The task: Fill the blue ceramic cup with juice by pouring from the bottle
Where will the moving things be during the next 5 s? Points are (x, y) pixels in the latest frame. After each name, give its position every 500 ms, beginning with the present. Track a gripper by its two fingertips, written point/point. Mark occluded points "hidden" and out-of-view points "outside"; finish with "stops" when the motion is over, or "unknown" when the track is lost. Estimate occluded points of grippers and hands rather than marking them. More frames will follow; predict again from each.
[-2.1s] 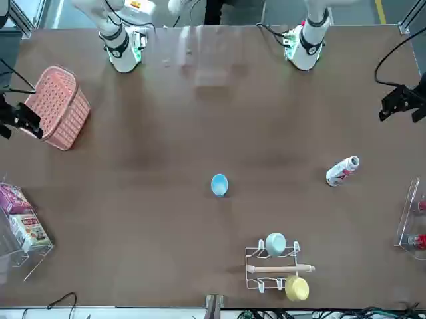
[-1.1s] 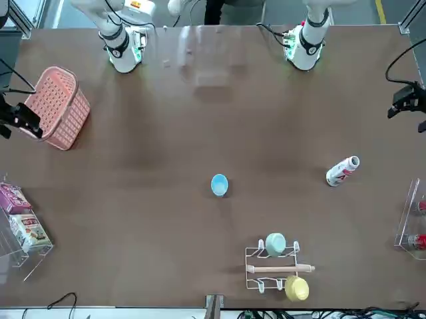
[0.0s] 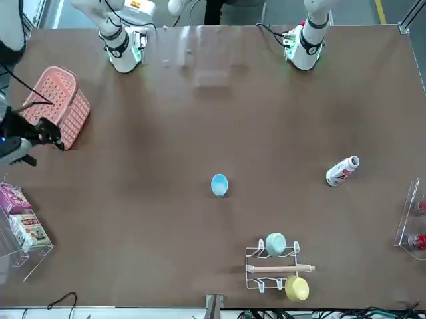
white juice bottle with pink label: (342, 171) (342, 171) (342, 171) (342, 171) (342, 171) (341, 171) (341, 170) (340, 171) (339, 172) (331, 174) (316, 176)
left gripper: (63, 149)/(35, 165) (113, 173)/(94, 199) (170, 193)/(159, 221) (188, 188)/(179, 214) (201, 182)/(193, 207) (207, 177)/(200, 202) (209, 179)/(203, 203) (208, 181)/(202, 205) (209, 182)/(203, 206) (211, 183)/(205, 208) (213, 183)/(206, 207)
right gripper: outside (395, 137)/(402, 168) (367, 152)/(369, 180) (354, 154)/(355, 181) (344, 155)/(345, 181) (338, 157)/(339, 183) (334, 159)/(334, 183) (331, 161)/(331, 183) (331, 166)/(330, 182) (324, 168)/(323, 184) (309, 171)/(307, 187)

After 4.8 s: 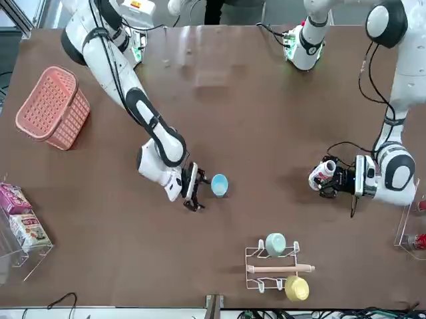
white juice bottle with pink label: (322, 175) (306, 178) (289, 181) (274, 182) (261, 181) (253, 182) (249, 185) (246, 189) (245, 191) stops
left gripper: (212, 183)/(205, 208) (215, 181)/(208, 205) (218, 179)/(212, 203) (220, 178)/(215, 201) (221, 178)/(216, 201) (221, 179)/(218, 200) stops
right gripper: (315, 170)/(313, 186) (299, 173)/(298, 189) (283, 176)/(282, 192) (269, 178)/(267, 194) (257, 177)/(256, 192) (251, 177)/(250, 193) (248, 179)/(247, 195) (243, 181)/(244, 197) (241, 184)/(242, 199) stops

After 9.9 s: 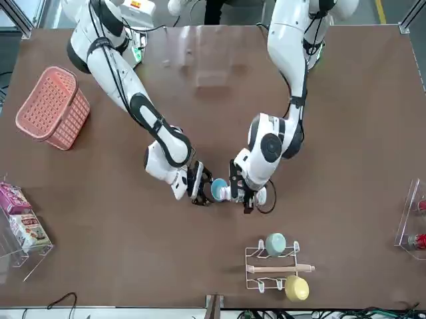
white juice bottle with pink label: (244, 195) (242, 198) (261, 191) (281, 185) (319, 172) (333, 166) (337, 165) (335, 165) (333, 165) stops
left gripper: (222, 183)/(218, 201) (221, 183)/(217, 201) (214, 184)/(208, 206) (206, 185)/(199, 210) (177, 199)/(170, 226) (147, 207)/(142, 236) (129, 211)/(116, 239) (124, 211)/(106, 235) (121, 211)/(99, 229) (116, 209)/(91, 222) (103, 199)/(76, 208)
right gripper: (241, 187)/(242, 203) (238, 190)/(239, 205) (257, 184)/(257, 200) (277, 178)/(275, 194) (314, 166)/(313, 183) (327, 161)/(326, 178) (330, 159)/(329, 176) (329, 159)/(328, 175) (327, 159)/(326, 175) (326, 159)/(325, 176) (326, 159)/(327, 180)

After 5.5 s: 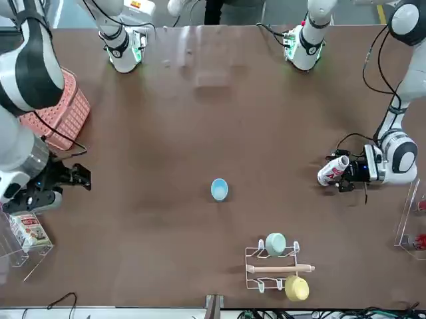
left gripper: (89, 189)/(60, 194) (67, 171)/(36, 171) (49, 165)/(17, 161) (53, 161)/(23, 157) (56, 156)/(27, 151) (53, 147)/(24, 143) stops
right gripper: (326, 158)/(329, 183) (334, 157)/(335, 185) (348, 157)/(347, 185) (361, 152)/(363, 183) (368, 146)/(373, 180) (357, 141)/(367, 176) (348, 143)/(366, 170) (339, 145)/(366, 164) (344, 142)/(374, 155) (352, 138)/(384, 146) (350, 132)/(382, 136)

